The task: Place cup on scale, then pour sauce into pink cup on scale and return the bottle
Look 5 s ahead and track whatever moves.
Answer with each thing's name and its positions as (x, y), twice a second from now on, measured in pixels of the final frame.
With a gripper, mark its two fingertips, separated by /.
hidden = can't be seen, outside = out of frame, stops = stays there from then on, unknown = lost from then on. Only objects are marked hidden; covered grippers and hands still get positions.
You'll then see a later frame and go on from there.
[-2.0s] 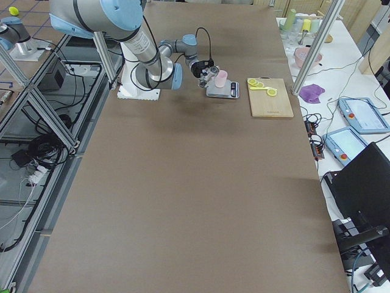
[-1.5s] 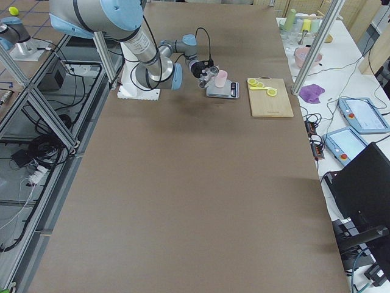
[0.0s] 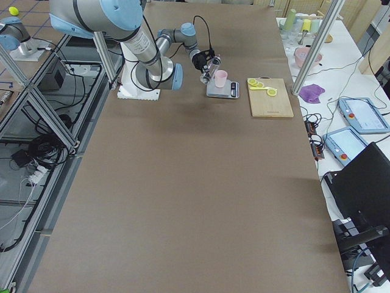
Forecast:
clear glass sauce bottle: (210, 70) (212, 67) (214, 64) (218, 65) (226, 74) (233, 83) (237, 94) (239, 107) (240, 119) (237, 118) (234, 116)
robot's right gripper: (210, 82)/(208, 73) (212, 82)/(210, 75) (213, 80)/(213, 76) (217, 79)/(218, 78) (226, 83)/(229, 85) (232, 93)/(237, 96) (236, 104)/(241, 109) (237, 113)/(242, 120) (238, 123)/(241, 131) (233, 123)/(236, 131) (233, 119)/(236, 127)

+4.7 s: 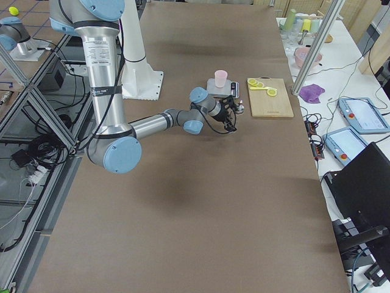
clear glass sauce bottle: (235, 118) (233, 116) (231, 114) (229, 114) (226, 114) stops
robot's right gripper: (233, 121)/(235, 130) (233, 118)/(236, 126) (230, 116)/(232, 124) (228, 116)/(230, 124) (226, 117)/(228, 125) (225, 117)/(227, 124) (225, 114)/(227, 124) (225, 113)/(226, 124) (224, 113)/(226, 125) (218, 111)/(219, 123) (206, 109)/(207, 121)

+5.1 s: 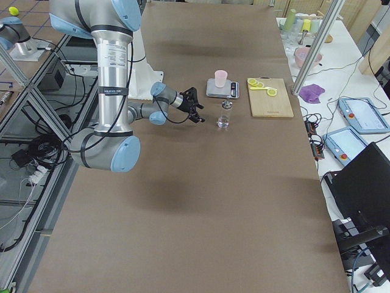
robot's right gripper: (203, 109)/(205, 121) (198, 111)/(199, 124) (207, 121)/(209, 134) (215, 154)/(219, 170) (224, 176)/(229, 197) (235, 176)/(241, 196) (227, 175)/(231, 195) (212, 178)/(212, 198) stops

